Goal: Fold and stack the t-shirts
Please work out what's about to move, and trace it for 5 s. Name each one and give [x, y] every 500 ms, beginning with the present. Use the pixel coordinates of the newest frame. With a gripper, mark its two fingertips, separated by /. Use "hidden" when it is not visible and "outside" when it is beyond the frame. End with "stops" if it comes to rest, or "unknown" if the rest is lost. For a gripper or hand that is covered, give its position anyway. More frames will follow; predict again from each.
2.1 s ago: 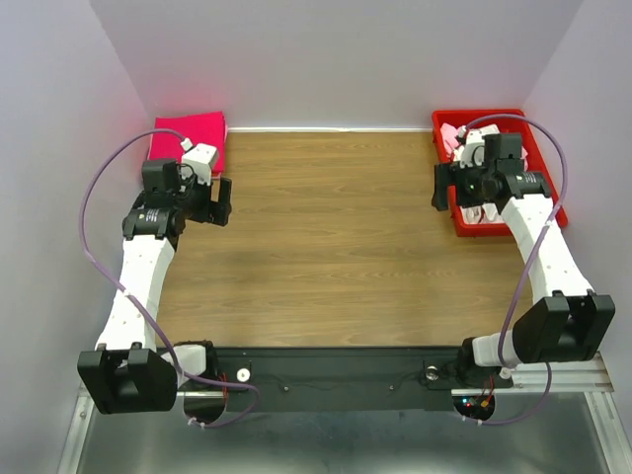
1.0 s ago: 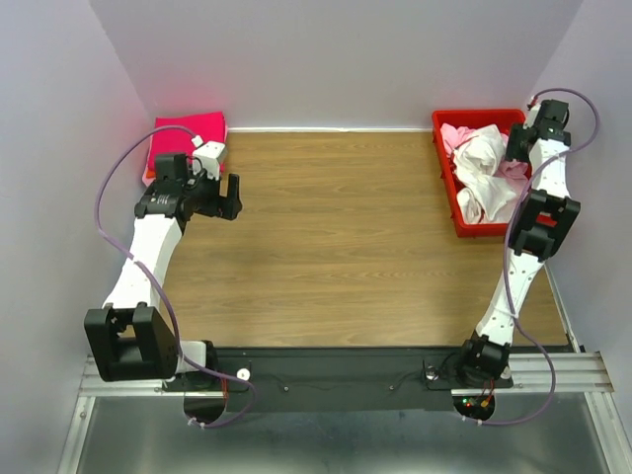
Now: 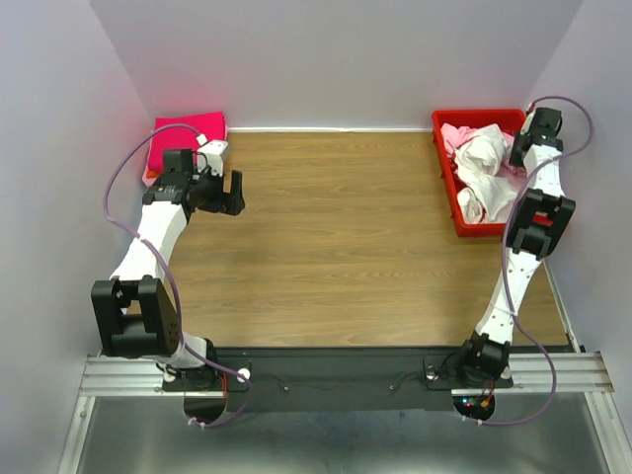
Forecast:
light pink t-shirt: [489, 160] [512, 136] [533, 111] [578, 109] [508, 153] [399, 123] [342, 147] [337, 209] [342, 212] stops
robot's left gripper: [216, 198]/[244, 204] [215, 196]/[244, 202] [215, 192]/[244, 196] [210, 185]/[240, 189] [211, 180]/[241, 185] [203, 170]/[234, 174] [189, 164]/[220, 171] [223, 206]/[245, 224] [235, 185]/[249, 199] [238, 186]/[252, 199] [239, 188]/[252, 201]
robot's right gripper: [521, 164]/[521, 164] [566, 88]/[566, 88] [602, 35]/[602, 35] outside outside outside [407, 84]/[407, 84] [409, 263]/[432, 245] [408, 262]/[422, 251] [405, 233]/[415, 225] [402, 237]/[412, 230]

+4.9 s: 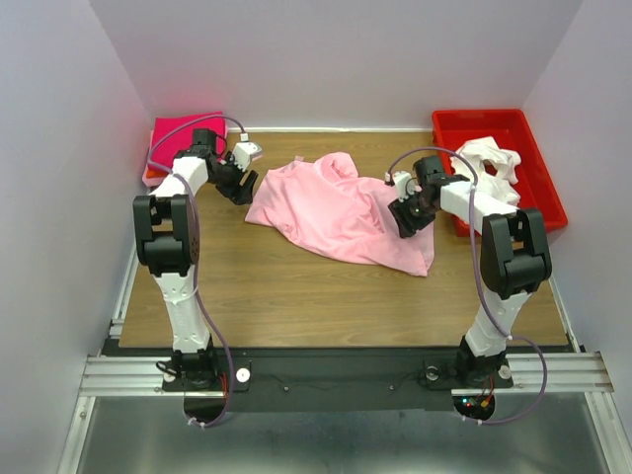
robot's left gripper: [239, 189]/[252, 201] [242, 185]/[255, 197] [252, 190]/[264, 202] [254, 198]/[260, 205] [258, 204]/[259, 206] stops
robot's right gripper: [402, 236]/[412, 229] [415, 233]/[416, 232] [412, 237]/[412, 237] [414, 235]/[414, 235] [412, 237]/[424, 232] [408, 238]/[420, 235] [408, 234]/[412, 233] [412, 239]/[417, 238] [411, 238]/[419, 237] [412, 240]/[421, 239] [412, 246]/[419, 245]

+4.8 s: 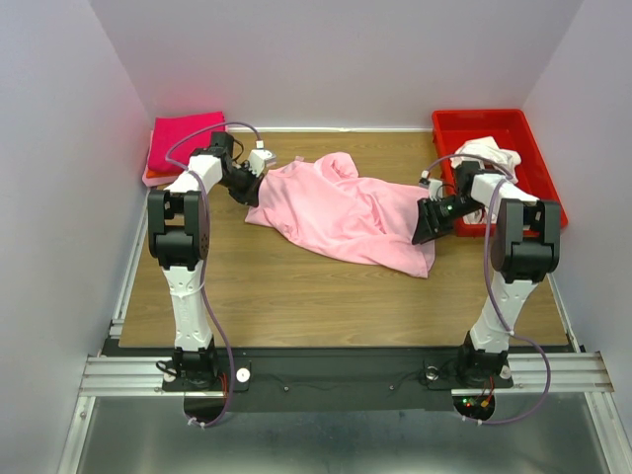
light pink t-shirt: [342, 212] [342, 212] [343, 212] [339, 189] [335, 167] [326, 206] [326, 253] [326, 269] [324, 249] [324, 248] [324, 264]
robot's left gripper: [258, 205]/[258, 205] [258, 204]/[258, 204] [255, 200]/[255, 200] [231, 165]/[231, 165] [209, 124]/[209, 124] [131, 154]/[131, 154] [151, 155]/[151, 155] [216, 152]/[216, 152] [241, 148]/[241, 148] [237, 163]/[237, 163] [239, 224]/[239, 224]
robot's right gripper: [413, 243]/[419, 242] [414, 245]/[417, 245] [422, 236]/[422, 236] [439, 208]/[439, 208] [468, 132]/[468, 132] [547, 134]/[547, 134] [511, 149]/[511, 149] [444, 175]/[444, 175] [422, 172]/[422, 172] [429, 170]/[429, 170] [431, 210]/[431, 210]

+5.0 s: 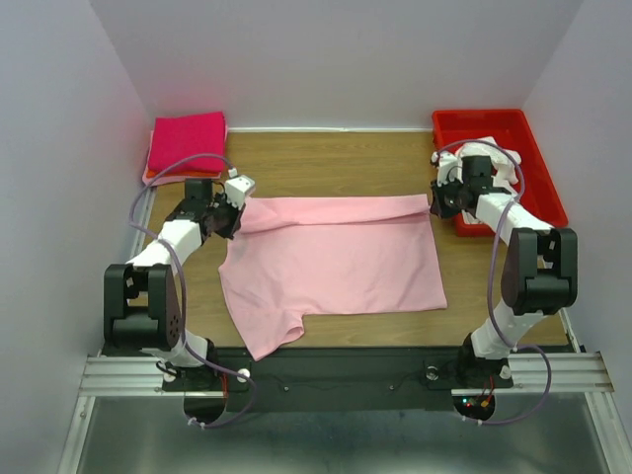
robot's left gripper: [239, 224]/[239, 224] [236, 235]/[245, 242] [242, 229]/[252, 237] [242, 239]/[251, 245] [242, 241]/[247, 245] [244, 242]/[246, 243] [244, 240]/[244, 240] [241, 240]/[241, 240] [239, 251]/[242, 253] [234, 224]/[239, 228] [233, 215]/[237, 217]
robot's right gripper: [431, 210]/[431, 210] [420, 226]/[434, 220] [381, 194]/[391, 187] [315, 208]/[324, 203] [284, 217]/[292, 213] [279, 221]/[284, 218] [280, 222]/[280, 222] [280, 219]/[280, 219] [283, 232]/[286, 230] [318, 198]/[324, 195] [369, 214]/[375, 211]

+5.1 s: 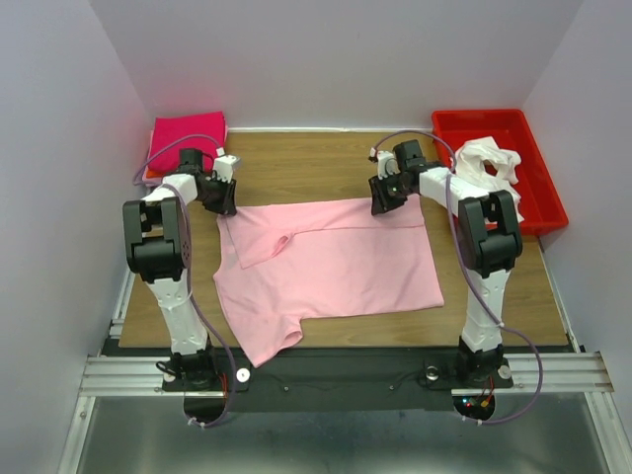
robot's left gripper: [232, 211]/[236, 212] [236, 193]/[247, 199] [269, 213]/[280, 223] [278, 223]/[289, 233] [284, 229]/[284, 229] [281, 231]/[281, 231] [273, 228]/[280, 235] [230, 209]/[238, 212] [227, 216]/[233, 217] stops
robot's right gripper: [373, 213]/[379, 210] [386, 206]/[393, 201] [400, 224]/[406, 217] [404, 225]/[410, 218] [408, 222]/[410, 220] [412, 220]/[412, 220] [409, 229]/[415, 220] [394, 201]/[400, 196] [391, 205]/[396, 202] stops

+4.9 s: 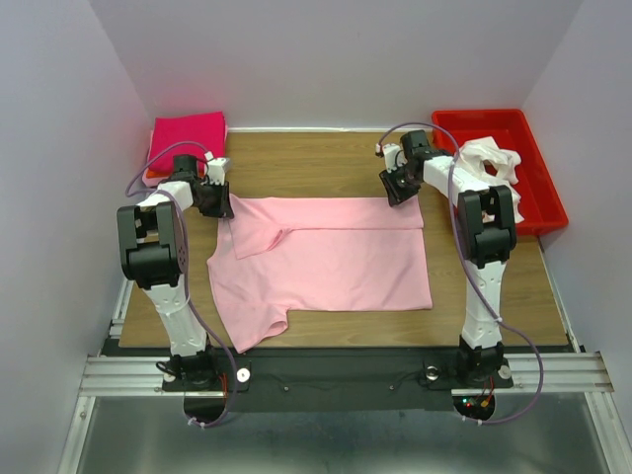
light pink t-shirt: [312, 261] [312, 261] [312, 261] [313, 261] [313, 253] [313, 240] [313, 236] stops
robot's left gripper: [231, 215]/[233, 215] [232, 216]/[232, 216] [222, 218]/[222, 218] [220, 218]/[225, 219] [227, 204]/[231, 204] [235, 201]/[238, 202] [252, 188]/[258, 190] [283, 202]/[287, 204] [279, 206]/[290, 214] [233, 256]/[240, 268] [227, 274]/[233, 286]
robot's right gripper: [391, 205]/[397, 201] [392, 204]/[397, 201] [394, 203]/[398, 201] [393, 201]/[400, 196] [400, 207]/[407, 204] [403, 195]/[409, 192] [398, 188]/[407, 184] [405, 198]/[414, 193] [404, 214]/[425, 201] [425, 265]/[436, 252] [424, 278]/[432, 265]

